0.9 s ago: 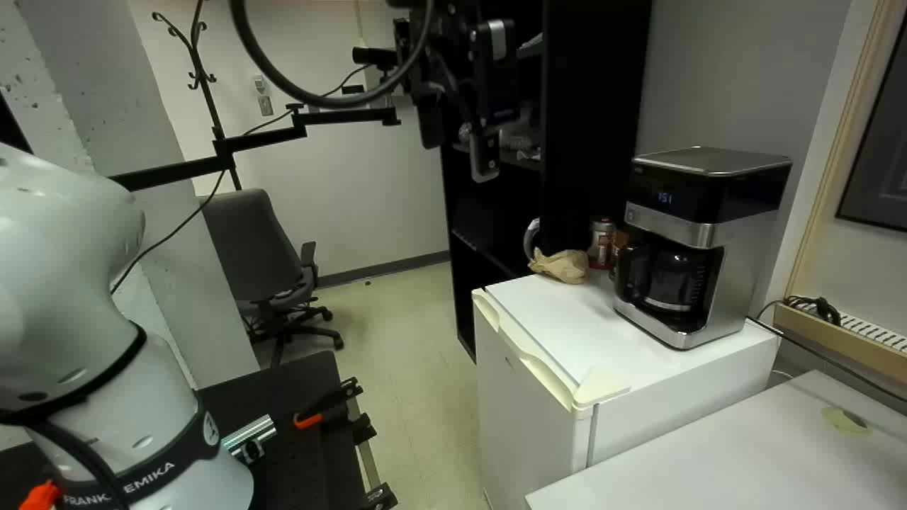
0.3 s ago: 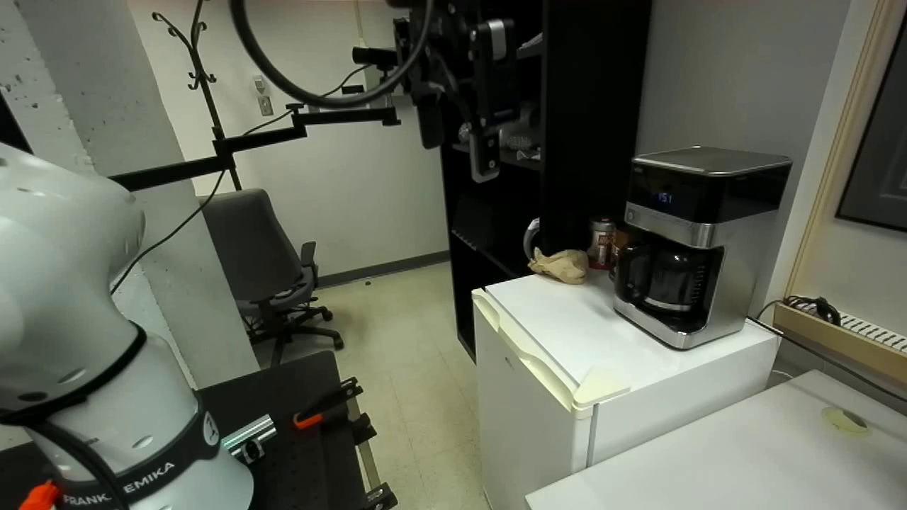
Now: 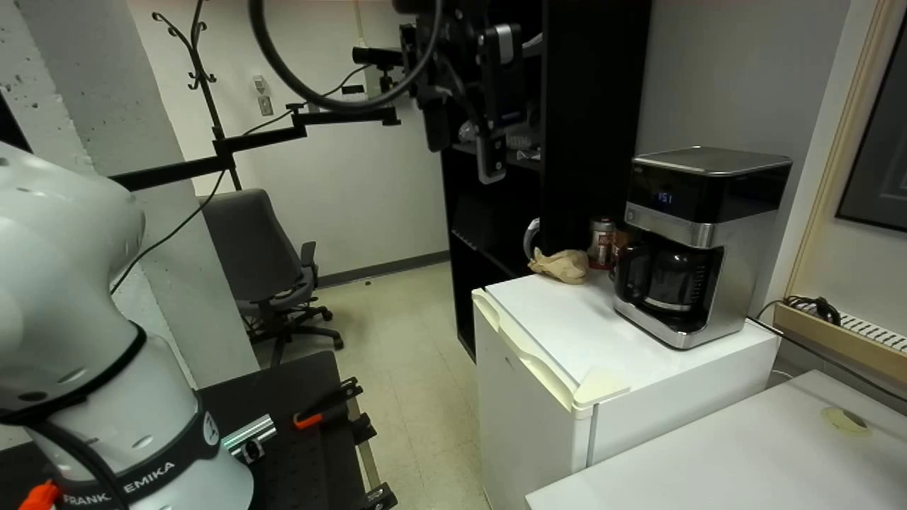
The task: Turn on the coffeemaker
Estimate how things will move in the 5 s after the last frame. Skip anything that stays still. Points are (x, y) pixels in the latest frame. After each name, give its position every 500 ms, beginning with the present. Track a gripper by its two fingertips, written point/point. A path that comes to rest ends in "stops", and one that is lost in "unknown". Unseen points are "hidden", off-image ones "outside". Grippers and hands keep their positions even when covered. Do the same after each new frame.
gripper: (493, 183)/(444, 155) (533, 204)/(480, 182) (564, 228)/(513, 209) (596, 239)/(547, 225) (609, 232)/(586, 229) (612, 223)/(611, 223) (620, 224)/(620, 224) (628, 221)/(627, 221) stops

